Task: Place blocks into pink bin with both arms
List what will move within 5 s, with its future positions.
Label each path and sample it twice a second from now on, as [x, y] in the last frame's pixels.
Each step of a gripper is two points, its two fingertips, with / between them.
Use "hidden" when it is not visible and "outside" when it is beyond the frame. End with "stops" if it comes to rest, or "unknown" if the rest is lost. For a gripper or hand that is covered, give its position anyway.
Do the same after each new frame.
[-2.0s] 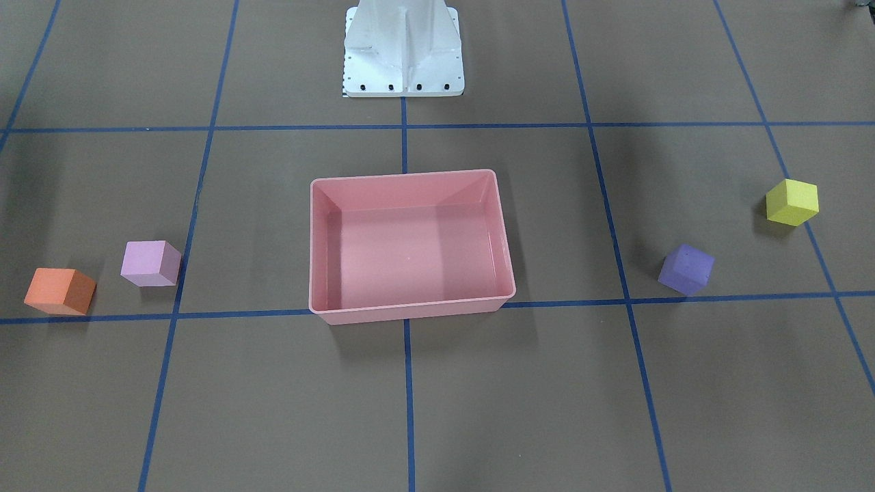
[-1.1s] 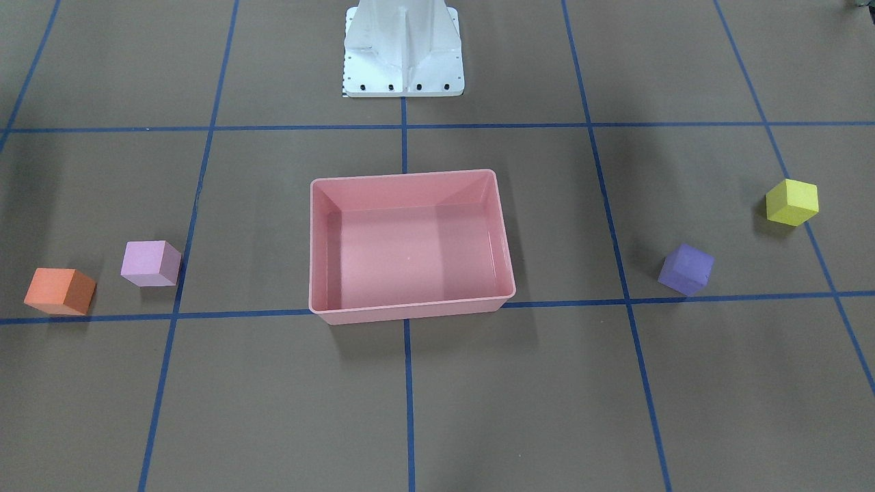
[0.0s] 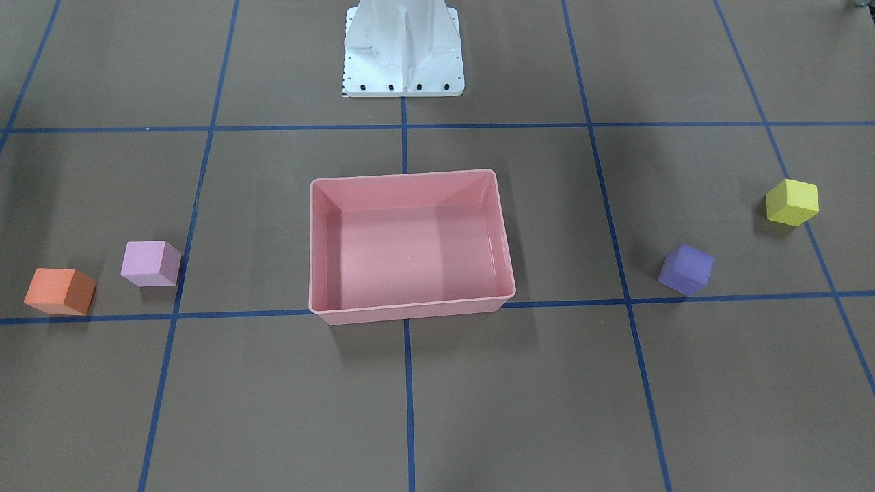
yellow block: [792, 202] [792, 202] [792, 202] [792, 202] [792, 202] [796, 200] [800, 198] [805, 196] [764, 182] [702, 167] [572, 153]
robot's left gripper: outside outside/[826, 185] [855, 202]/[806, 198] [839, 205]/[792, 199] [833, 206]/[785, 201] [820, 206]/[775, 201] [808, 207]/[771, 202] [811, 201]/[785, 196] [821, 186]/[792, 181] [712, 171]/[684, 169] [569, 155]/[540, 154]
robot's right gripper: outside outside outside outside outside outside outside outside outside outside [108, 255]/[52, 260]

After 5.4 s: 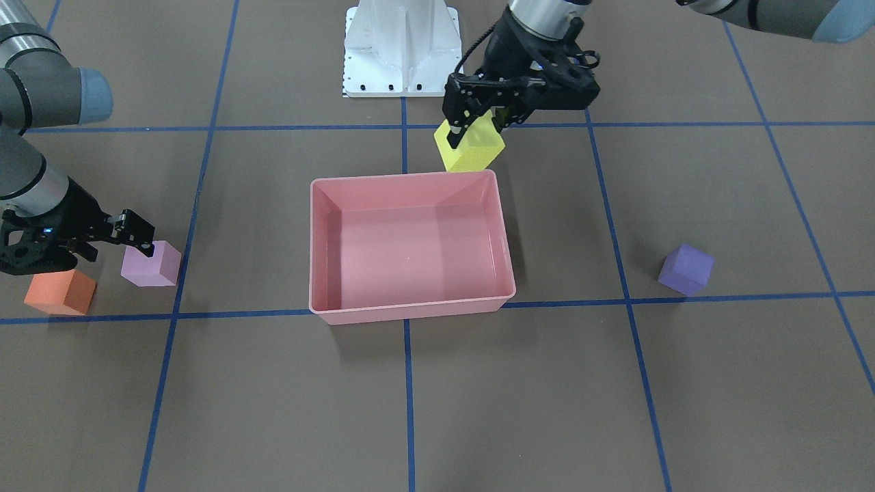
yellow block: [469, 142] [444, 170] [420, 199] [401, 218] [394, 223] stops
light pink block: [150, 262] [150, 264] [149, 266] [139, 266] [151, 262] [238, 253] [324, 243] [356, 245] [362, 262] [364, 285] [364, 287]
robot's left gripper: [486, 145]/[455, 146] [418, 146]/[386, 148] [406, 153]/[375, 156] [414, 148]/[362, 152] [459, 170]/[404, 172] [620, 210]/[563, 209] [725, 234]/[665, 224] [742, 267]/[687, 251] [739, 270]/[687, 257] [714, 267]/[664, 256] [722, 271]/[672, 260]
robot's right gripper: [150, 253]/[97, 257] [174, 254]/[122, 259] [181, 259]/[133, 264] [159, 266]/[124, 269] [152, 257]/[117, 263] [259, 240]/[222, 244] [358, 236]/[322, 238] [378, 244]/[342, 246] [391, 244]/[341, 245] stops

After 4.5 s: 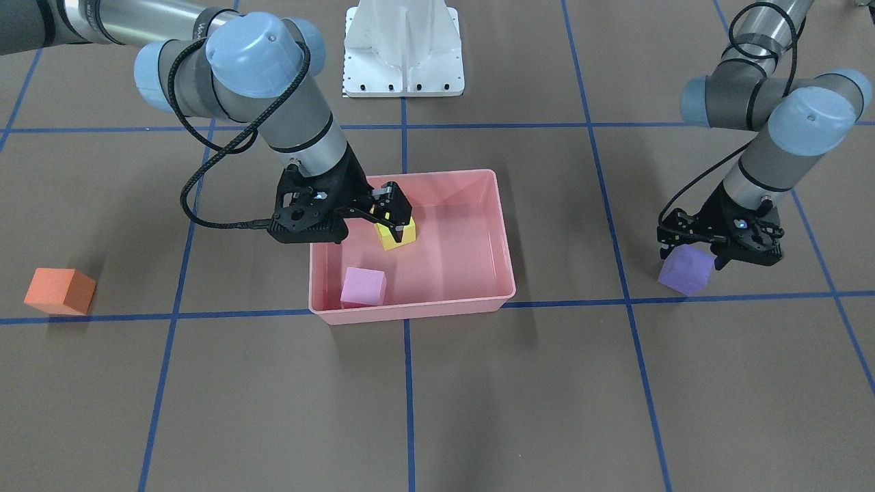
purple block: [686, 269] [686, 269] [686, 269] [689, 268] [702, 258] [612, 239] [523, 219] [433, 200] [397, 210] [379, 232] [369, 249]
robot's left gripper: [714, 267]/[663, 256] [723, 272]/[673, 261] [718, 277]/[670, 266] [698, 274]/[667, 268] [716, 265]/[683, 258] [622, 228]/[585, 224] [494, 196]/[457, 194] [442, 196]/[404, 195] [411, 208]/[377, 207] [410, 207]/[359, 208] [443, 229]/[387, 229]
robot's right gripper: [398, 240]/[343, 241] [394, 239]/[337, 242] [342, 250]/[284, 251] [195, 279]/[135, 283] [76, 289]/[11, 299] [49, 293]/outside [78, 287]/[20, 294] [79, 285]/[22, 291] [85, 283]/[28, 289] [79, 288]/[40, 293] [45, 284]/[5, 292]

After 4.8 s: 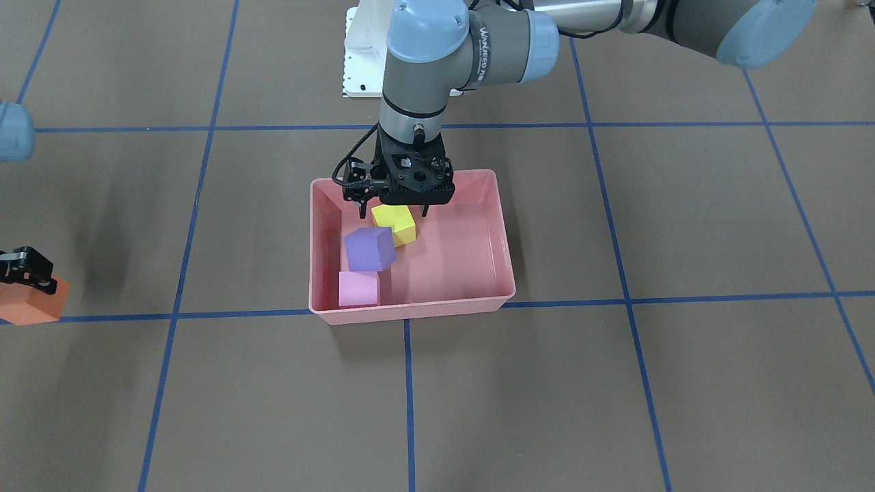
orange block: [30, 298] [95, 271] [170, 248] [270, 235] [369, 223] [424, 238] [424, 271] stops
robot's left gripper: [421, 214]/[365, 215] [523, 267]/[467, 264] [707, 295]/[645, 285] outside/[811, 266] outside/[862, 254] outside outside outside outside outside outside
robot's right gripper: [53, 289]/[12, 295] [70, 270]/[35, 278] [219, 236]/[182, 246] [360, 222]/[321, 236] [432, 212]/[395, 225] [456, 197]/[405, 215] [463, 149]/[407, 177] [319, 188]/[268, 215] [80, 248]/[23, 269] outside outside

